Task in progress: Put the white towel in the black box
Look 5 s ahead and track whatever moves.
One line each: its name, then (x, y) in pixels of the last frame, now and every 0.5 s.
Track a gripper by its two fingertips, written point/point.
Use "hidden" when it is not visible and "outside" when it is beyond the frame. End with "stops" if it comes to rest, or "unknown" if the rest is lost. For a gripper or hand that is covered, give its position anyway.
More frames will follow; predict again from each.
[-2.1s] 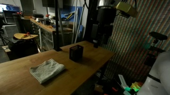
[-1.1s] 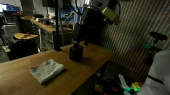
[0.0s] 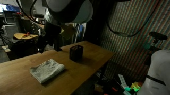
white towel: (47, 70) (47, 70) (47, 70) (47, 70) (47, 71) (48, 73) (49, 74) (48, 78) (49, 76) (54, 61) (64, 46)
gripper: (50, 45)/(41, 52) (52, 51)/(45, 57) (51, 56)/(45, 62) (50, 61)/(45, 66) (54, 66)/(49, 72) (54, 69)/(49, 75) (53, 73)/(50, 76) (50, 78)/(50, 78) (47, 74)/(47, 74) (51, 60)/(51, 60) (65, 41)/(65, 41)

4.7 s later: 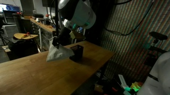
white towel: (58, 51) (70, 41) (76, 38) (78, 41) (77, 43) (76, 45) (75, 47) stops
gripper: (57, 49)/(57, 49) (69, 38)/(69, 38) (75, 36)/(75, 36) (77, 39)/(77, 39) (78, 42)/(78, 42) (77, 45)/(77, 45) (76, 47)/(76, 47) (78, 48)/(78, 48) (79, 48)/(79, 48) (76, 48)/(76, 48) (75, 49)/(75, 49)

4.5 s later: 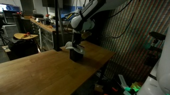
gripper: (76, 48)/(76, 48) (76, 49)/(75, 49) (78, 49)/(78, 49) (77, 50)/(77, 50) (76, 50)/(76, 50) (76, 51)/(76, 51) (76, 51)/(76, 51) (77, 50)/(75, 51) (79, 47)/(74, 49) (79, 44)/(74, 46) (78, 43)/(74, 44)

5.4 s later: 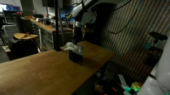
gripper: (76, 44)/(75, 44) (76, 46)/(75, 46) (76, 47)/(76, 47) (76, 47)/(76, 47) (75, 49)/(75, 49) (76, 50)/(75, 50) (76, 52)/(76, 52) (76, 54)/(76, 54) (77, 55)/(76, 55) (77, 54)/(76, 54) (77, 49)/(76, 49)

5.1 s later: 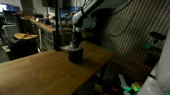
gripper: (77, 48)/(76, 48) (78, 47)/(78, 47) (79, 45)/(79, 45) (81, 43)/(81, 43) (84, 45)/(81, 47) (85, 44)/(80, 47) (84, 45)/(79, 47) (84, 45)/(79, 47) (84, 46)/(79, 48) (82, 48)/(80, 49) (81, 49)/(81, 49)

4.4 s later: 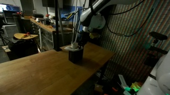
gripper: (82, 48)/(80, 49) (81, 49)/(81, 49) (79, 47)/(79, 48) (78, 47)/(77, 47) (78, 49)/(77, 49) (78, 49)/(77, 49) (76, 48)/(76, 48) (75, 48)/(75, 48) (76, 50)/(75, 51) (75, 54)/(75, 54) (76, 54)/(75, 54)

